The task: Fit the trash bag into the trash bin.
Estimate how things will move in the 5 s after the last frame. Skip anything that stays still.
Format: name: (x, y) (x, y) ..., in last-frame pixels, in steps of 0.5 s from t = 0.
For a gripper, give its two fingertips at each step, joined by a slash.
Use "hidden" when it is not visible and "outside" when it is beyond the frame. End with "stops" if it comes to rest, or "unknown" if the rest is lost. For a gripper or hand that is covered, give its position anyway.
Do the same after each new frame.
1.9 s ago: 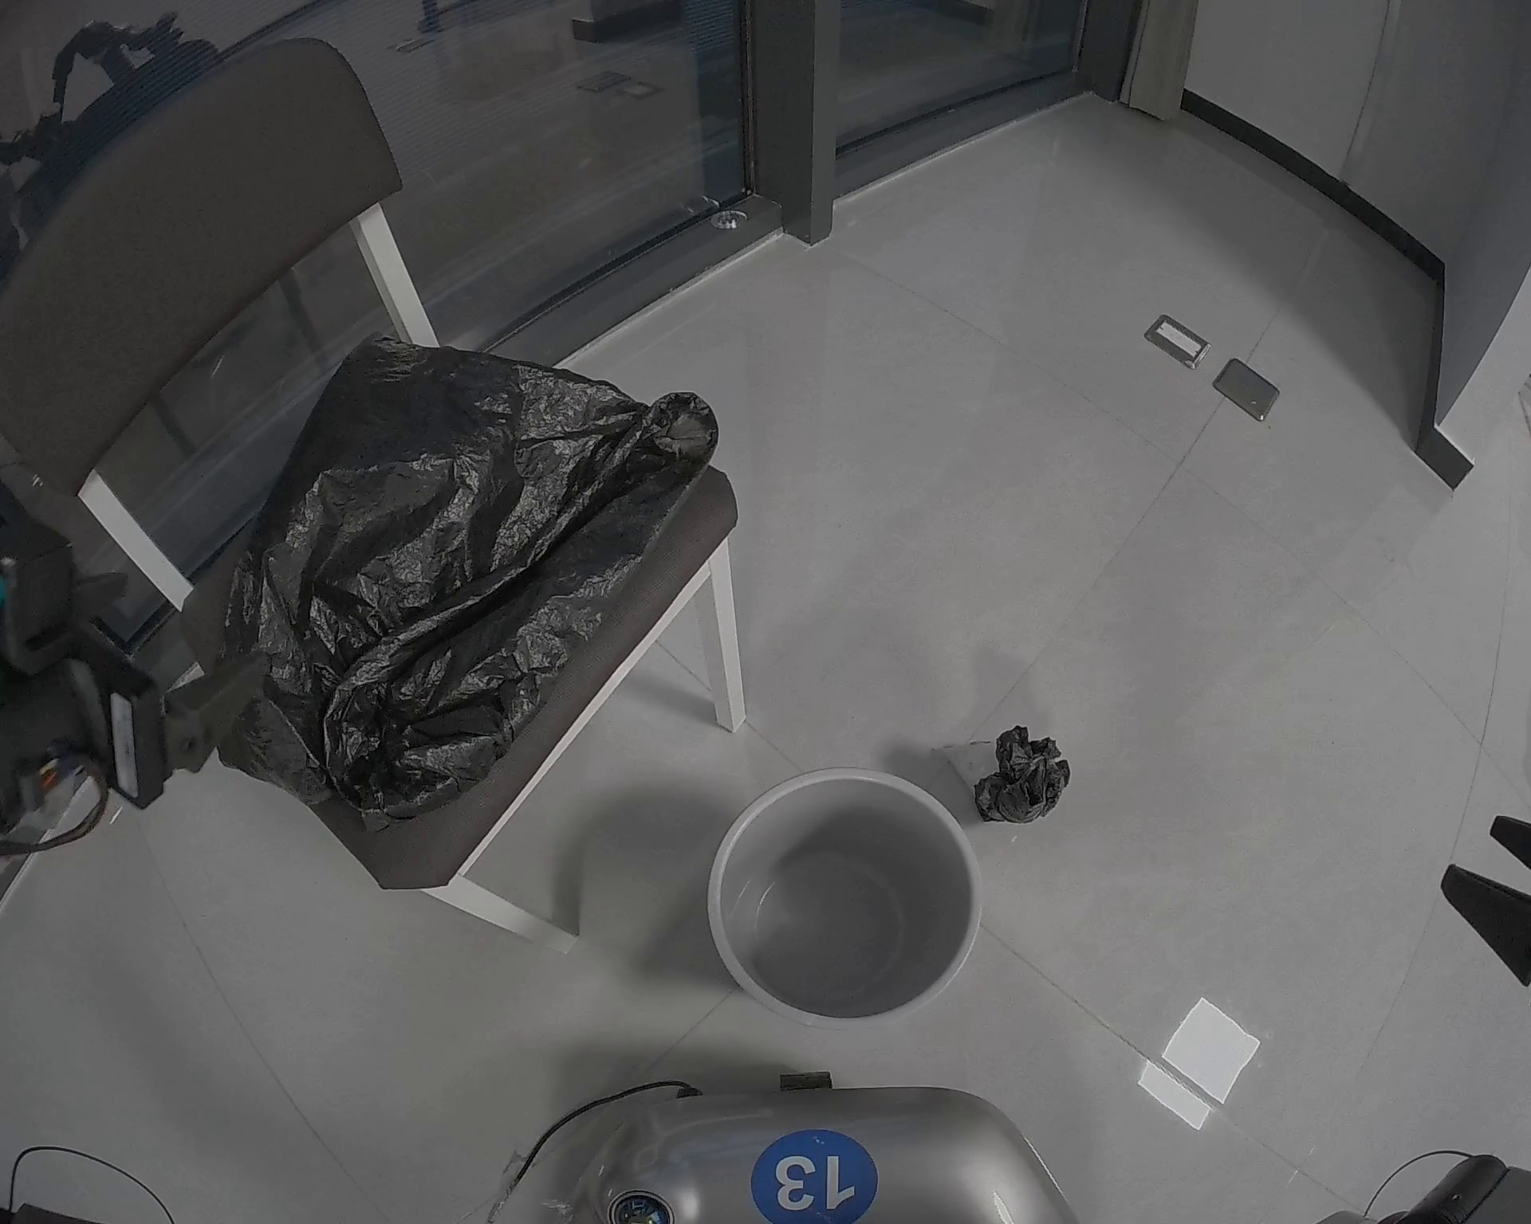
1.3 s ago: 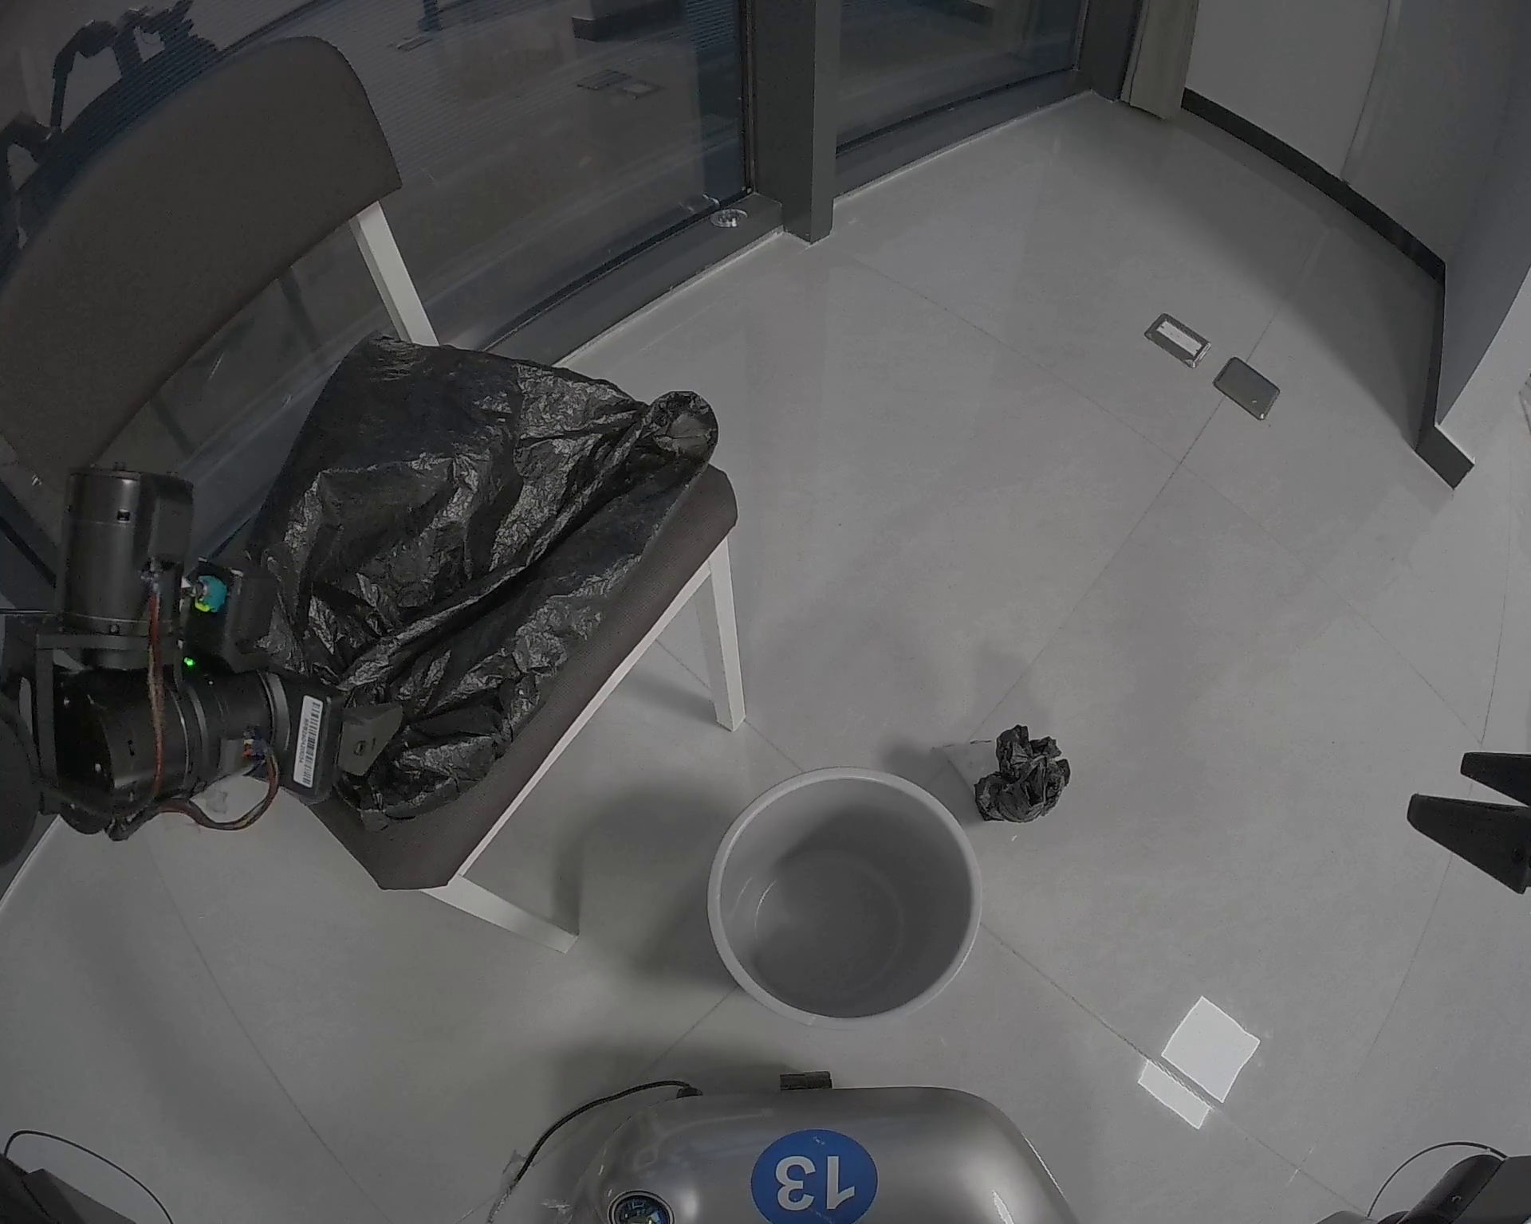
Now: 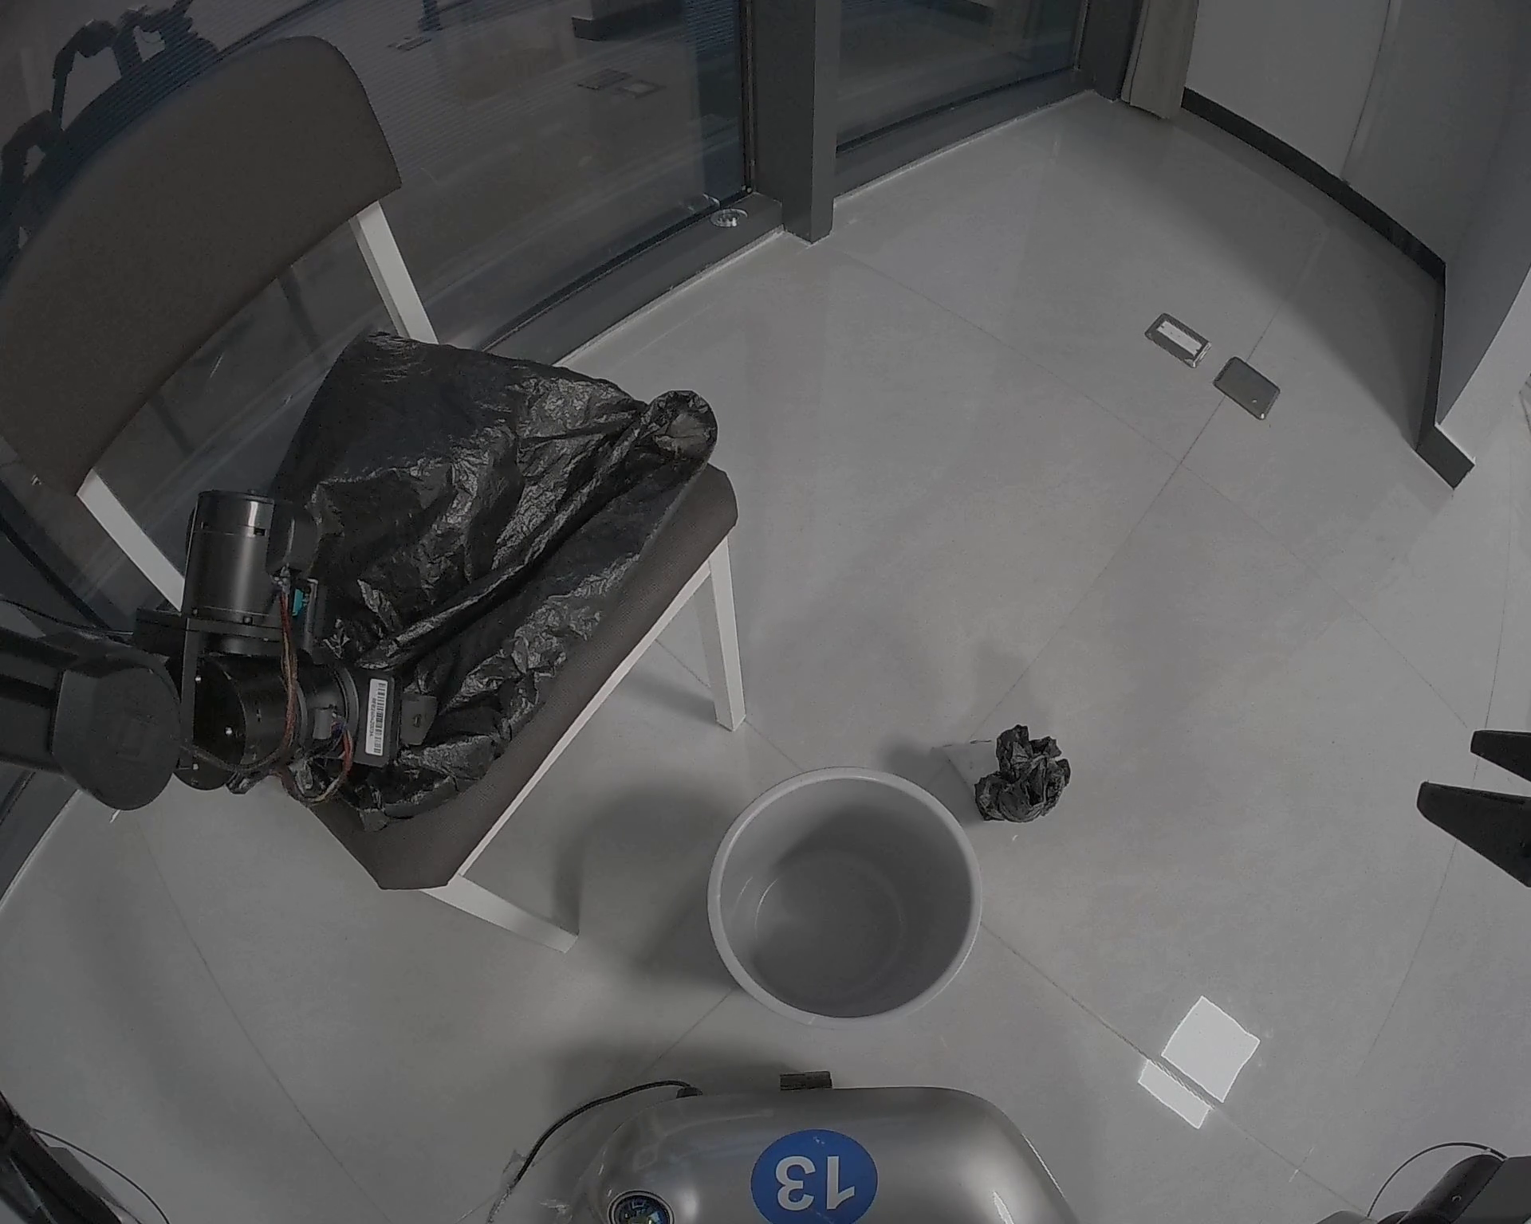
black trash bag: (445, 559) (450, 559) (471, 550) (502, 502) (573, 438) (629, 385) (662, 340) (694, 319) (726, 312) (764, 331) (828, 457)
robot's left gripper: (310, 682)/(433, 706) (373, 693)/(381, 695) (371, 645)/(376, 646) (433, 466)/(440, 467) (564, 265)/(572, 265) (652, 202)/(661, 202) (695, 121)/(705, 120) (737, 84)/(747, 82) (806, 38)/(818, 36) (810, 37)/(822, 35) (819, 142)/(830, 140)
robot's right gripper: (1425, 790)/(1476, 743) (1430, 783)/(1482, 728) (1400, 742)/(1458, 685) (1226, 677)/(1302, 621) (1154, 727)/(1232, 655) (1052, 801)/(1133, 693) (977, 814)/(1061, 708) (924, 643)/(1018, 568) (873, 603)/(974, 533) (912, 588)/(920, 583) (954, 653)/(959, 649)

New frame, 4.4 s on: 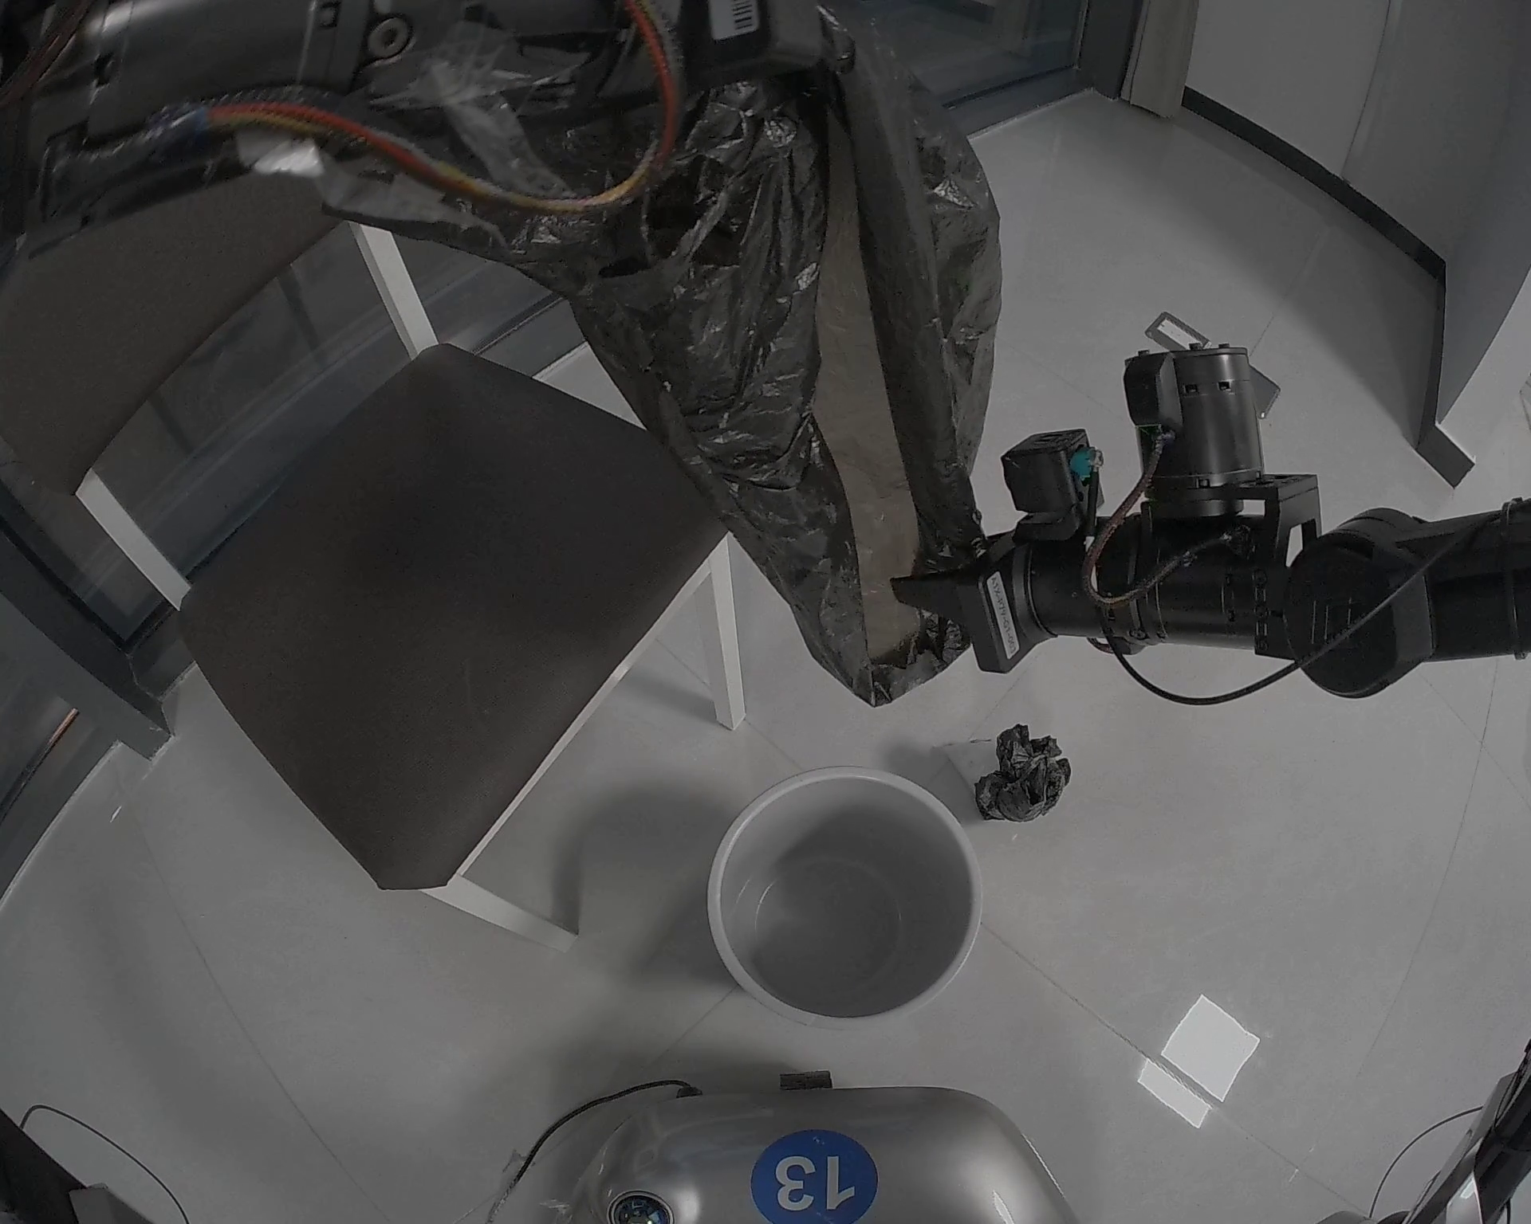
black trash bag: (751, 306) (815, 432) (858, 622) (853, 858) (804, 893) (838, 931) (891, 942) (898, 921) (904, 899) (876, 908) (909, 894)
robot's left gripper: (810, 38)/(822, 35) (815, 88)/(827, 85) (806, 501)/(816, 502) (699, 722)/(709, 724) (687, 752)/(697, 754) (778, 801)/(787, 803) (791, 820)/(798, 820) (759, 760)/(765, 760) (792, 767)/(798, 767) (824, 794)/(830, 794) (916, 757)/(921, 756)
robot's right gripper: (897, 590)/(927, 569) (932, 631)/(937, 628) (1061, 823)/(1065, 818) (1030, 997)/(1033, 990) (944, 1035)/(947, 1029) (964, 1047)/(967, 1042) (1059, 1038)/(1063, 1034) (1108, 991)/(1111, 987) (1072, 975)/(1075, 970) (995, 994)/(998, 989) (980, 998)/(984, 993)

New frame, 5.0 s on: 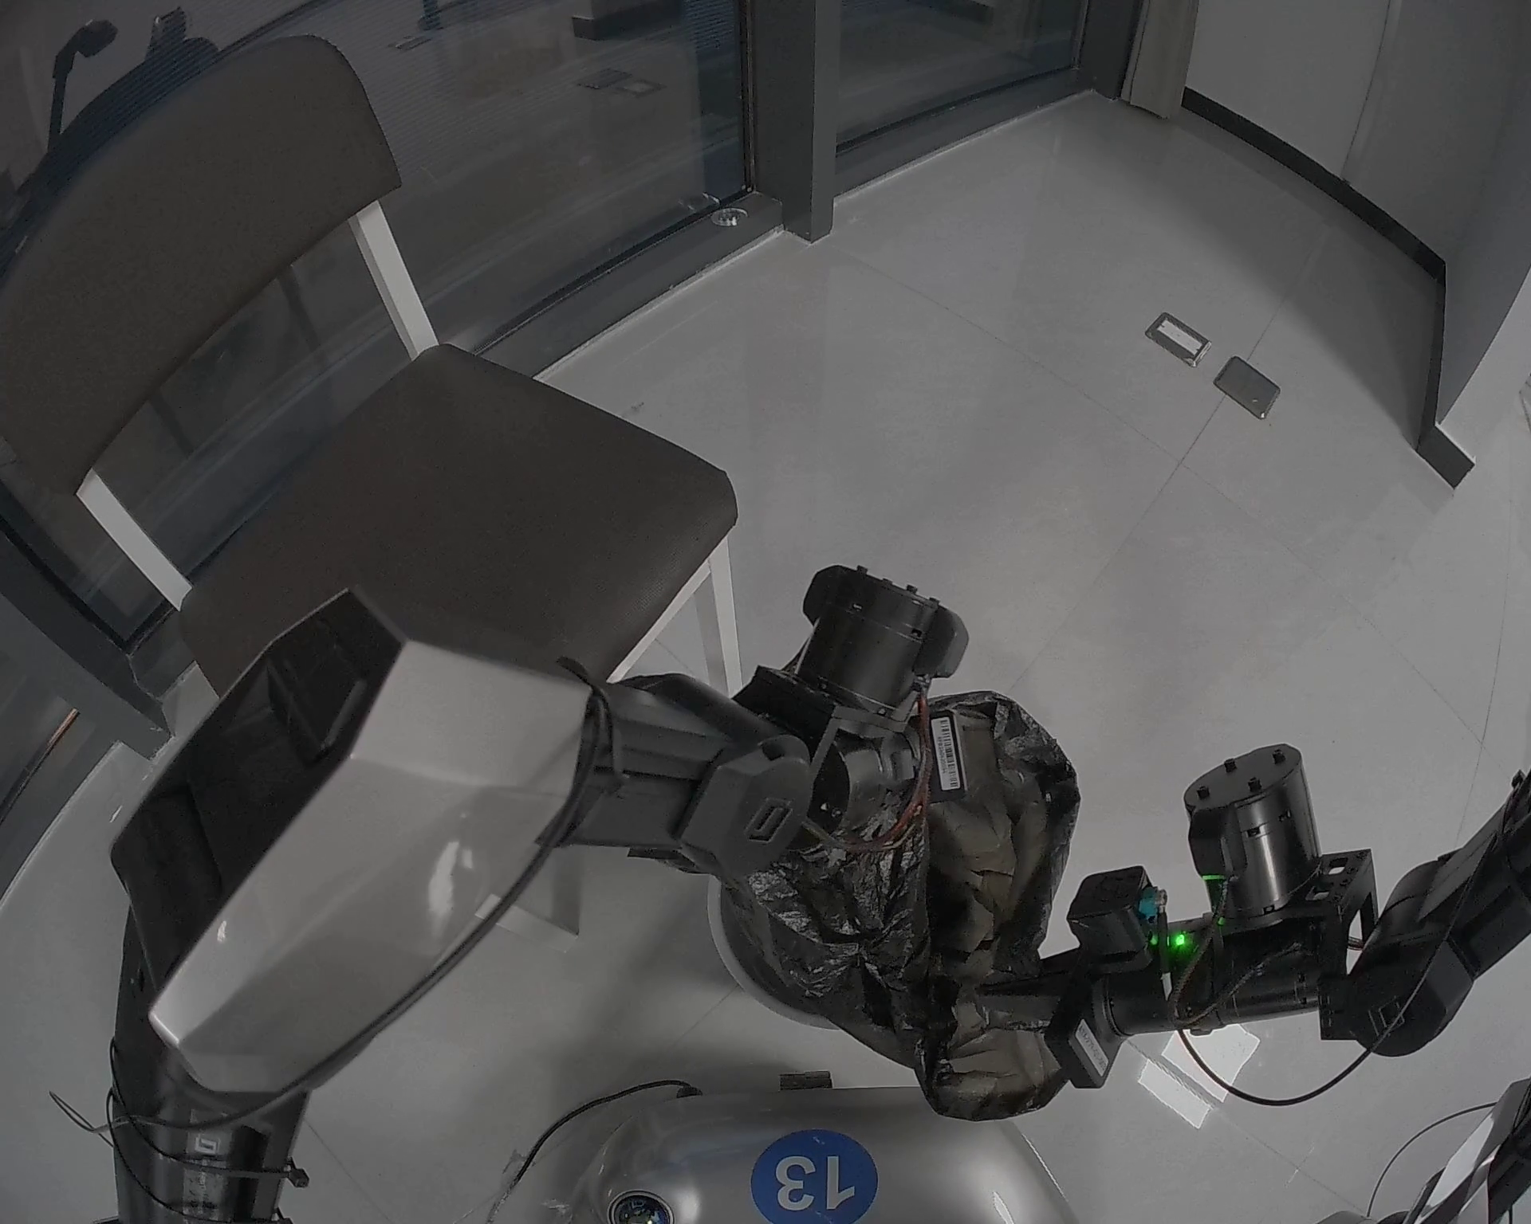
black trash bag: (909, 894) (897, 882) (885, 870) (923, 783) (959, 765) (927, 802) (879, 847) (823, 866) (785, 871) (791, 872) (824, 859)
robot's left gripper: (916, 757)/(921, 756) (917, 794)/(922, 793) (815, 744)/(820, 742) (792, 670)/(798, 669) (803, 687)/(809, 685) (784, 744)/(790, 743) (783, 804)/(788, 803) (742, 770)/(748, 769) stops
robot's right gripper: (980, 998)/(984, 993) (947, 987)/(951, 982) (1030, 922)/(1034, 918) (1093, 747)/(1097, 743) (1132, 741)/(1135, 738) (1067, 787)/(1072, 783) (943, 877)/(947, 872) (794, 883)/(798, 878) (700, 910)/(704, 907) (714, 926)/(718, 923) (823, 886)/(827, 883)

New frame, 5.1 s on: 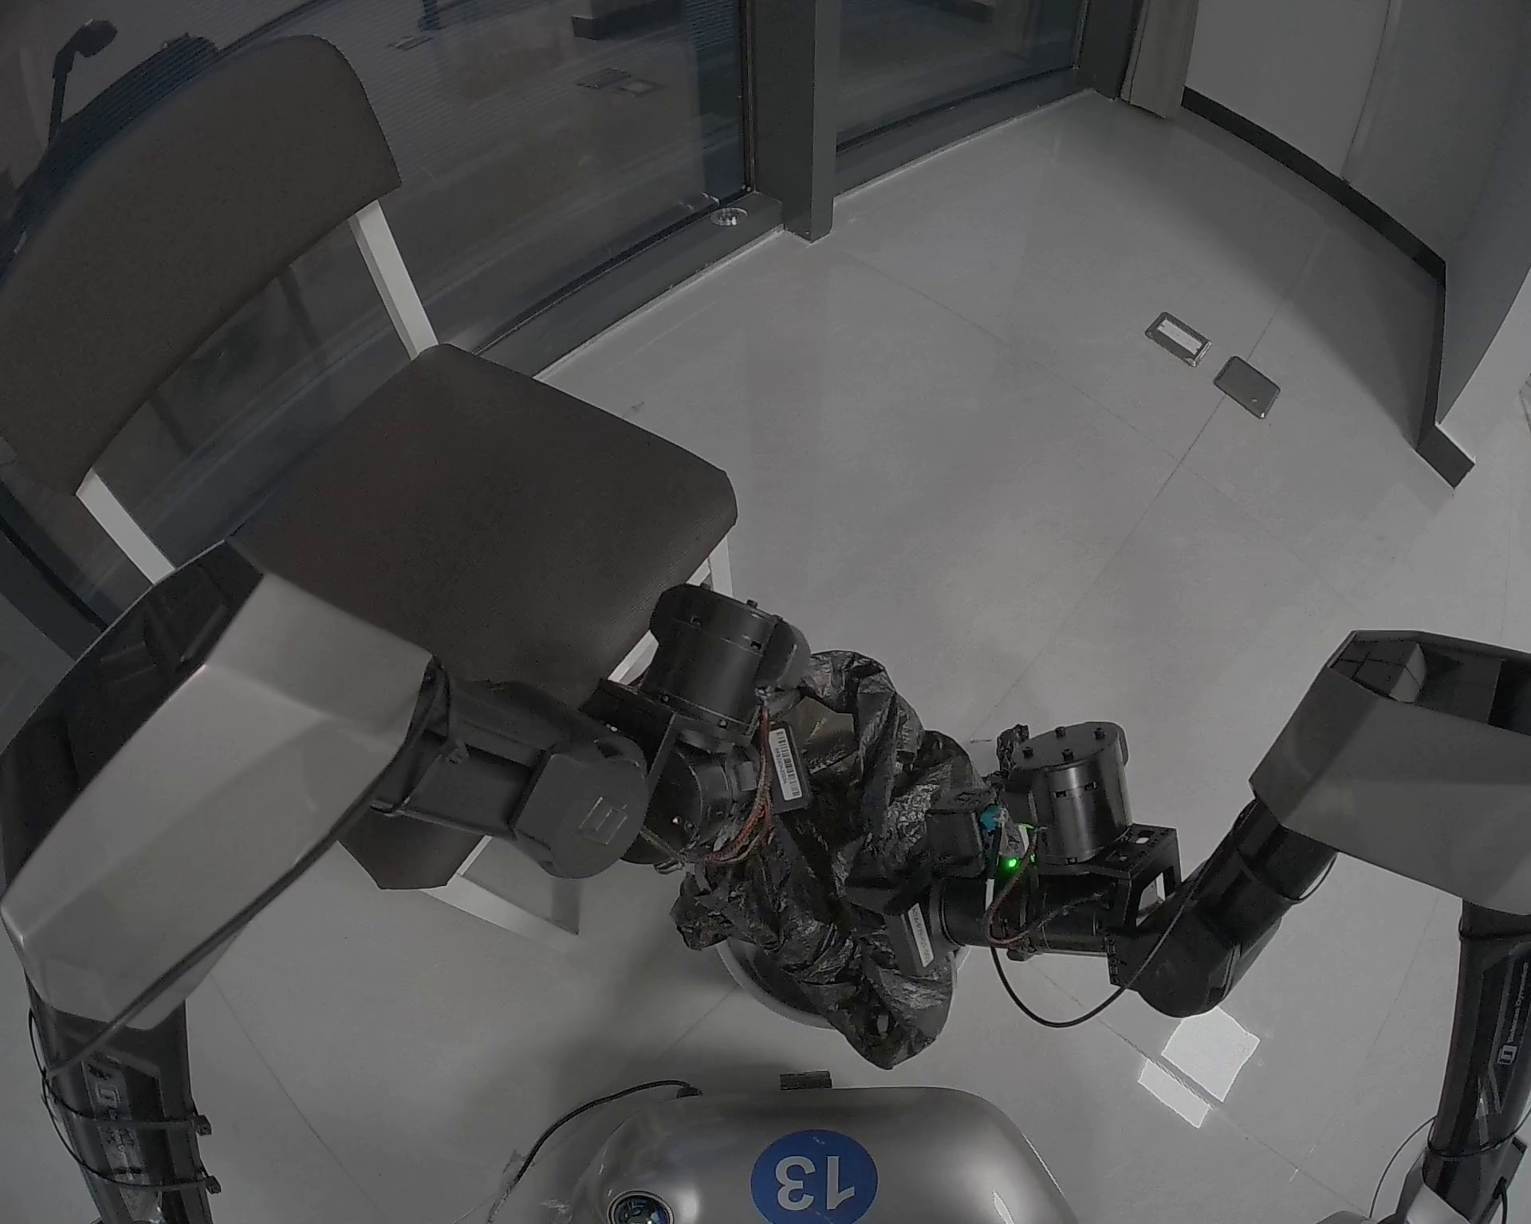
black trash bag: (830, 856) (835, 853) (820, 865) (814, 872) (819, 874) (841, 862) (897, 870) (899, 885) (878, 865) (861, 794) (796, 795)
robot's left gripper: (750, 775)/(756, 773) (779, 775)/(785, 773) (769, 800)/(775, 799) (774, 795)/(780, 794) (787, 792)/(793, 790) (803, 797)/(809, 796) (890, 789)/(896, 788) (892, 814)/(898, 812) (864, 773)/(870, 771) (773, 703)/(780, 701) (719, 686)/(725, 684)
robot's right gripper: (848, 894)/(852, 891) (839, 909)/(842, 906) (802, 919)/(805, 916) (788, 926)/(791, 923) (788, 929)/(792, 926) (844, 877)/(848, 874) (886, 834)/(890, 831) (860, 803)/(864, 799) (866, 822)/(870, 818) (901, 816)/(905, 813) (869, 847)/(873, 843)

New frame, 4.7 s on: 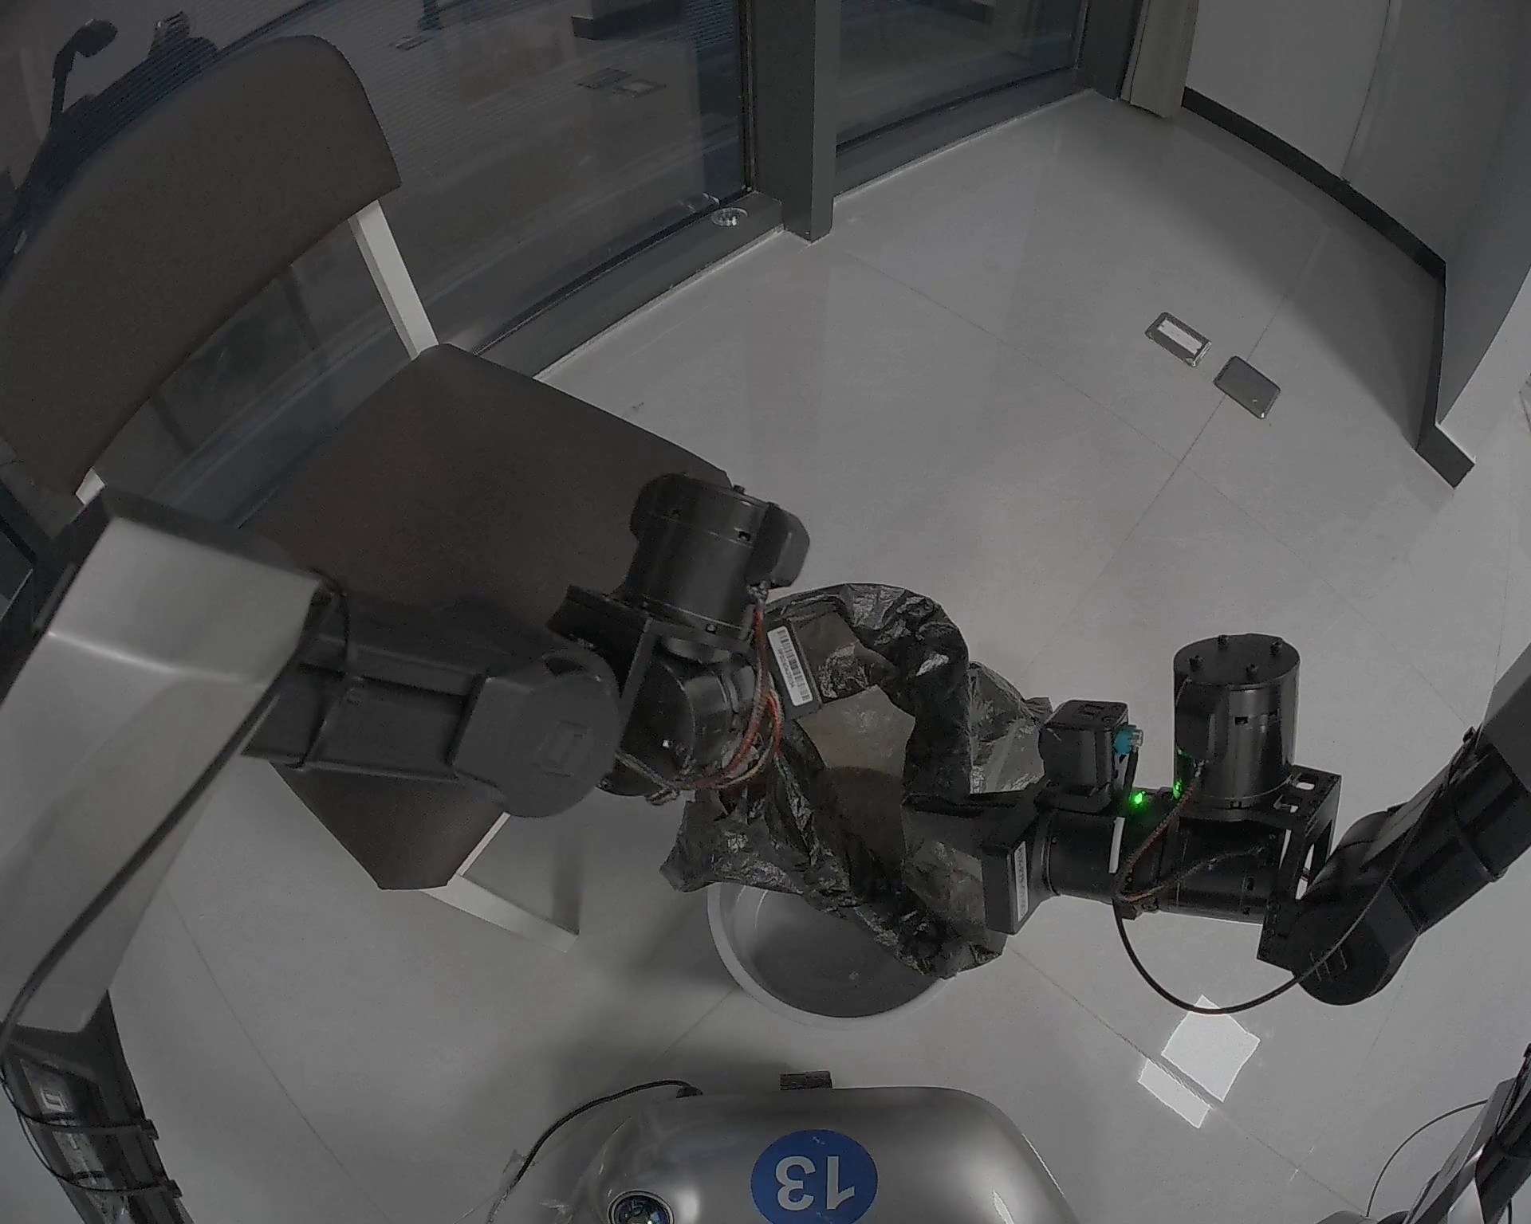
black trash bag: (856, 779) (756, 806) (722, 813) (751, 870) (792, 891) (885, 881) (921, 880) (920, 883) (924, 899) (924, 919) (904, 923)
robot's left gripper: (757, 685)/(763, 683) (690, 686)/(697, 684) (676, 679)/(683, 677) (733, 770)/(740, 769) (786, 769)/(792, 768) (874, 757)/(881, 756) (903, 770)/(909, 768) (878, 694)/(883, 692) (990, 766)/(995, 765) (927, 786)/(932, 784) (843, 823)/(848, 822)
robot's right gripper: (904, 812)/(908, 808) (801, 887)/(805, 884) (726, 954)/(731, 951) (743, 1068)/(748, 1064) (828, 1020)/(832, 1017) (1043, 960)/(1047, 958) (1068, 930)/(1072, 928) (996, 955)/(1000, 951) (980, 962)/(984, 958) (980, 958)/(984, 954) (984, 945)/(988, 941)

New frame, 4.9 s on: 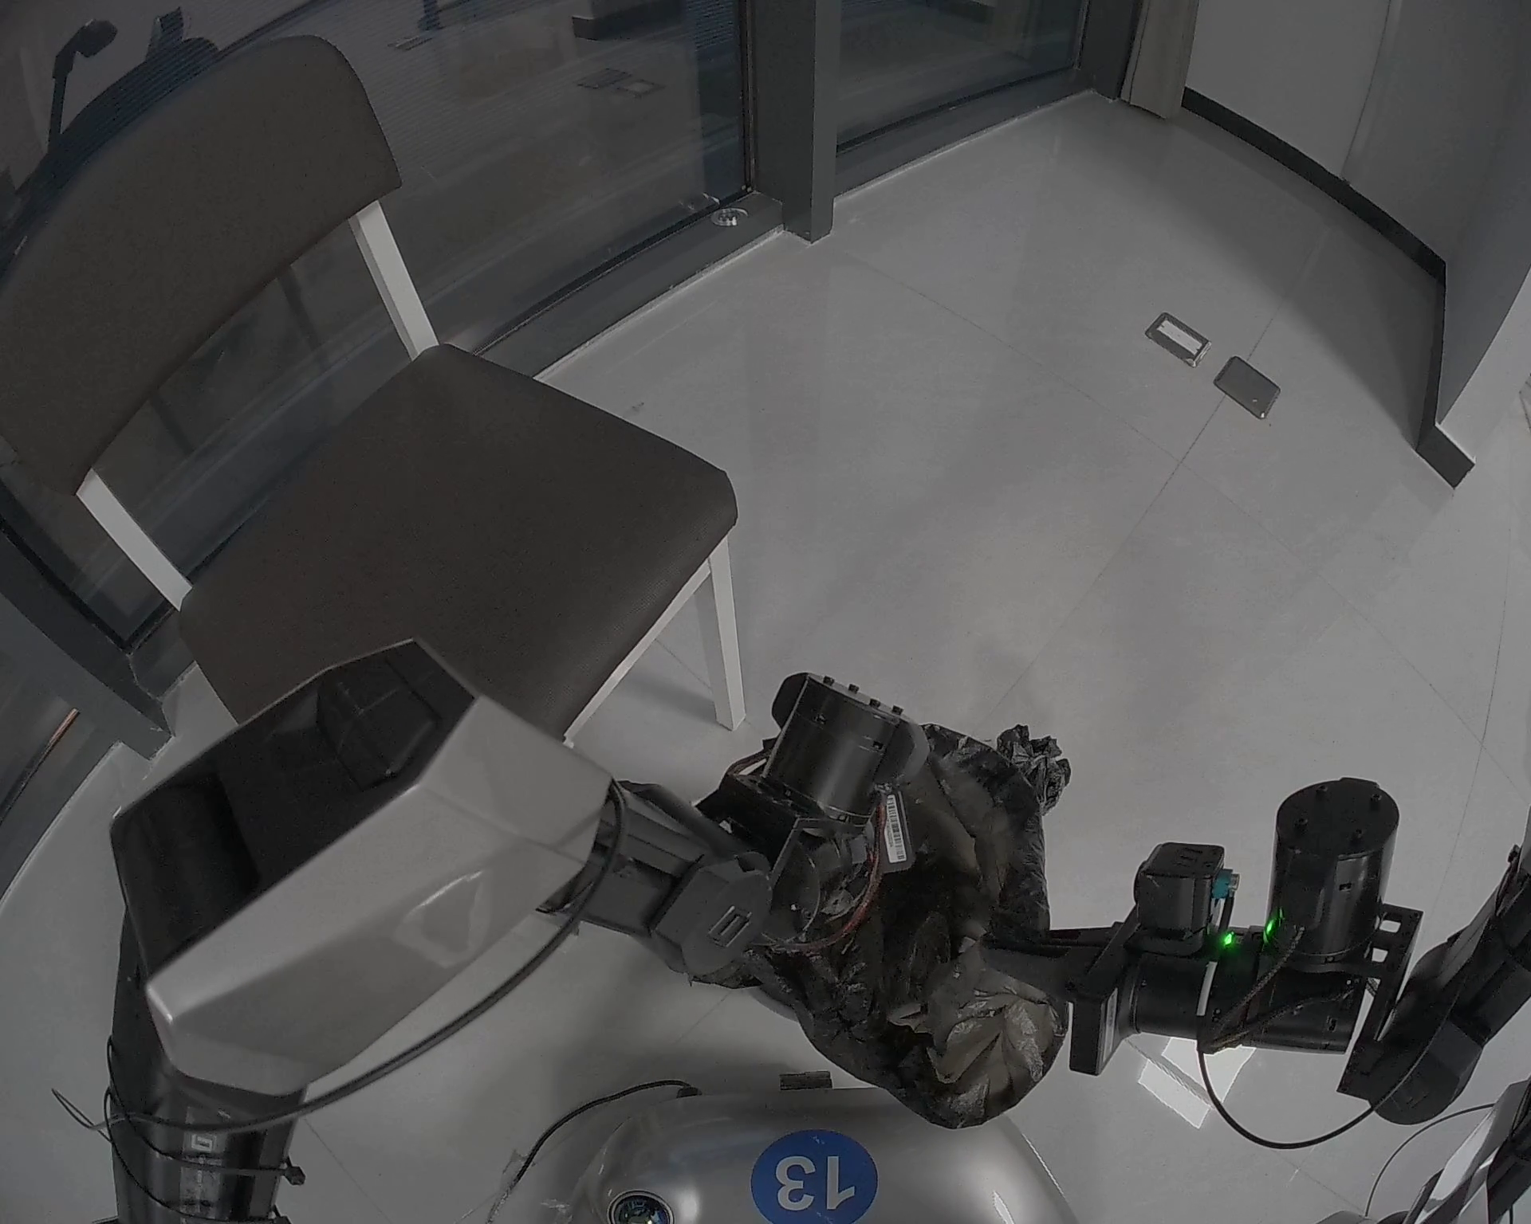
black trash bag: (907, 923) (895, 926) (883, 929) (887, 913) (940, 912) (947, 910) (879, 891) (831, 878) (811, 872) (840, 871) (830, 878)
robot's left gripper: (854, 818)/(860, 818) (793, 847)/(799, 848) (726, 863)/(731, 865) (717, 836)/(723, 838) (826, 801)/(832, 802) (836, 809)/(842, 809) (745, 777)/(751, 777) (703, 778)/(708, 778) (688, 774)/(694, 774) (718, 789)/(724, 790) (718, 795)/(724, 795)
robot's right gripper: (982, 948)/(986, 944) (988, 941)/(992, 937) (990, 941)/(994, 937) (1008, 932)/(1012, 928) (1076, 938)/(1080, 934) (1081, 921)/(1085, 917) (956, 912)/(960, 907) (842, 947)/(846, 943) (767, 969)/(771, 965) (865, 882)/(869, 880) (801, 918)/(806, 916)

